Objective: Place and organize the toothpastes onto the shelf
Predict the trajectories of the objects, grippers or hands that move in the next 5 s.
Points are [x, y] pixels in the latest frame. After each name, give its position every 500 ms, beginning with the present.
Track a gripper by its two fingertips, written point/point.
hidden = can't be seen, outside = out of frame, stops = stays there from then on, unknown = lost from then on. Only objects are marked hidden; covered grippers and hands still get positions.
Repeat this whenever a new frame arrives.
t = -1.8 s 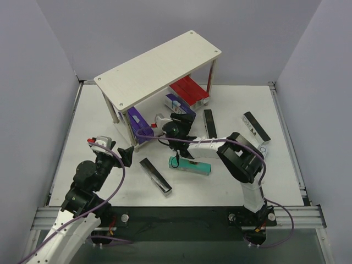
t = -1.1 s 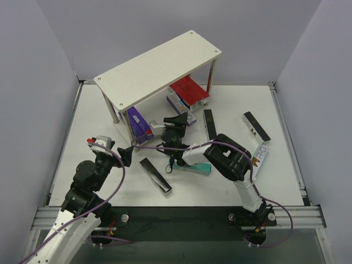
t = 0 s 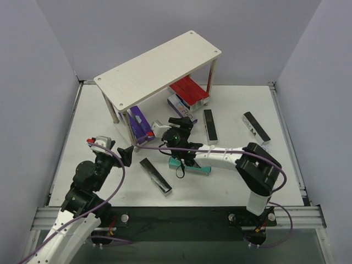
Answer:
robot's left gripper: [114, 141]/[133, 146] [111, 142]/[130, 146] [107, 136]/[127, 142] [107, 137]/[127, 143] [106, 138]/[126, 144] [106, 139]/[126, 144] stops
robot's right gripper: [182, 127]/[187, 118] [175, 135]/[182, 128] [160, 140]/[164, 135] [152, 135]/[155, 130] [149, 133]/[151, 129] [147, 130]/[149, 127] [144, 124]/[146, 121] [148, 122]/[152, 122] [139, 115]/[143, 116] stops

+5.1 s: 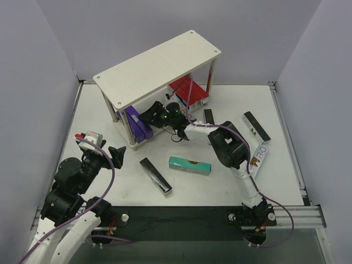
purple toothpaste box: [181, 109] [181, 109] [181, 109] [181, 109] [181, 109] [181, 109] [181, 109] [181, 109] [180, 109] [179, 109] [174, 111]
robot's left gripper: [105, 141]/[125, 147] [105, 143]/[125, 149] [105, 144]/[125, 150] [105, 144]/[125, 150] [105, 144]/[125, 150] [105, 144]/[125, 150] [106, 146]/[126, 152] stops
robot's right gripper: [139, 116]/[144, 119] [148, 111]/[153, 114] [154, 137]/[157, 138] [150, 135]/[152, 136] [149, 135]/[152, 135] [148, 132]/[150, 133] [168, 126]/[176, 129] [190, 126]/[198, 132] [187, 119]/[193, 125] [187, 118]/[190, 123] [184, 122]/[187, 124]

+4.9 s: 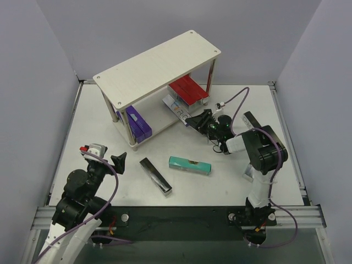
purple toothpaste box: [177, 110] [155, 121] [151, 120] [152, 121] [152, 122] [151, 122] [149, 119] stops
robot's right gripper: [186, 121]/[188, 123] [165, 132]/[170, 130] [159, 133]/[166, 129] [158, 137]/[167, 131] [169, 135]/[174, 132] [165, 137]/[169, 134] [161, 134]/[165, 132] [158, 132]/[162, 129] [159, 131]/[163, 129] [158, 129]/[162, 128] [161, 121]/[165, 120]

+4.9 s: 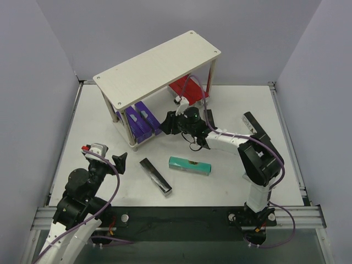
robot's right gripper: [160, 126]/[164, 125] [160, 110]/[163, 110] [152, 110]/[154, 111] [148, 115]/[150, 115] [155, 115]/[157, 116] [166, 126]/[168, 126] [156, 132]/[158, 132] [152, 129]/[154, 130] [157, 140]/[165, 137] [163, 188]/[173, 177] [162, 199]/[171, 188]

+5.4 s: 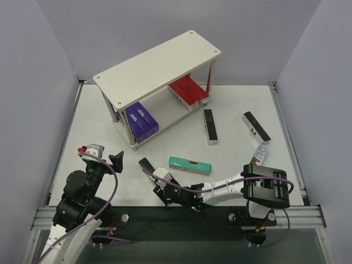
black and silver toothpaste box: [155, 176] [164, 164] [188, 121] [205, 74] [200, 51] [197, 42] stops
robot's right gripper: [160, 193]/[165, 187] [171, 188]/[175, 182] [204, 136]/[210, 130] [212, 89]/[218, 84] [205, 61]/[211, 57] [202, 54]/[207, 51] [202, 53]/[208, 49] [204, 50]/[209, 47] [206, 50]/[210, 47] [204, 49]/[209, 45] [201, 52]/[213, 45]

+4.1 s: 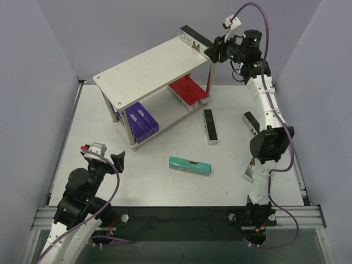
black and silver toothpaste box: [210, 127] [210, 127] [210, 127] [210, 127] [210, 127] [210, 127] [214, 121] [220, 115] [229, 90] [211, 53] [182, 53]
robot's right gripper: [205, 50]/[210, 47] [203, 49]/[210, 45] [202, 55]/[214, 47] [217, 83]/[233, 77] [211, 133]/[226, 132] [204, 137]/[218, 137] [205, 140]/[213, 140] [212, 137]/[218, 137] [229, 111]/[237, 109] [213, 78]/[220, 74] [190, 72]/[195, 68]

